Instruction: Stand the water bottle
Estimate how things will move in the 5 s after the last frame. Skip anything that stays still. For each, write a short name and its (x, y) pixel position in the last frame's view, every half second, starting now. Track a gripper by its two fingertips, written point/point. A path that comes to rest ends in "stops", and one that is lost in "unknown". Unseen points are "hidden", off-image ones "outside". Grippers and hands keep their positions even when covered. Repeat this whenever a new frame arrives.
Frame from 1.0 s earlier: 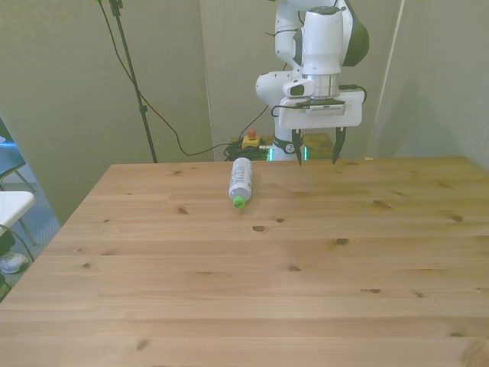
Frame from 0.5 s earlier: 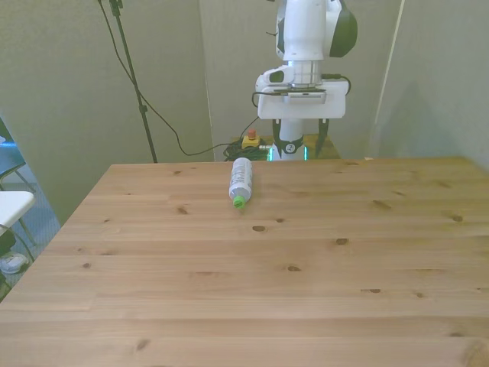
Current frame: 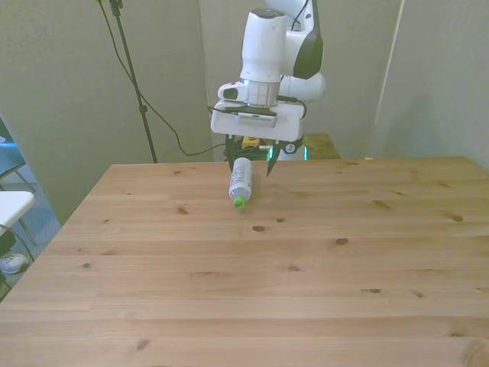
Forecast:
white bottle with green cap: (241, 180) (241, 180) (241, 180) (241, 180) (240, 181) (242, 180) (261, 174) (279, 176) (278, 200) (277, 225) (276, 249)
robot gripper: (232, 174)/(267, 177) (219, 185)/(255, 189) (213, 194)/(247, 199) (216, 200)/(247, 204) (221, 206)/(246, 208) (231, 208)/(245, 209) (251, 195)/(267, 197) (274, 154)/(293, 158) (272, 176)/(293, 181) (271, 198)/(293, 204) (270, 219)/(293, 227)

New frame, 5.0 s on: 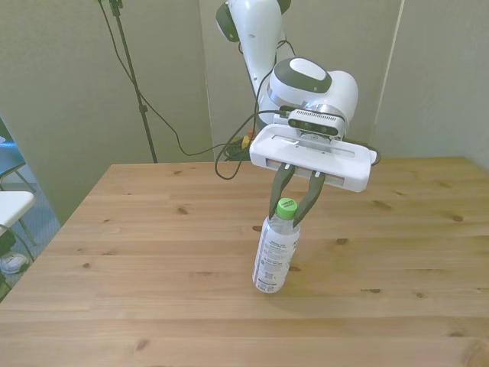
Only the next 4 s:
robot gripper: (270, 219)/(293, 227) (270, 225)/(292, 232) (269, 225)/(295, 234) (265, 223)/(302, 235) (260, 211)/(312, 228) (263, 198)/(318, 214) (279, 185)/(333, 198) (305, 186)/(349, 193) (307, 149)/(345, 152)

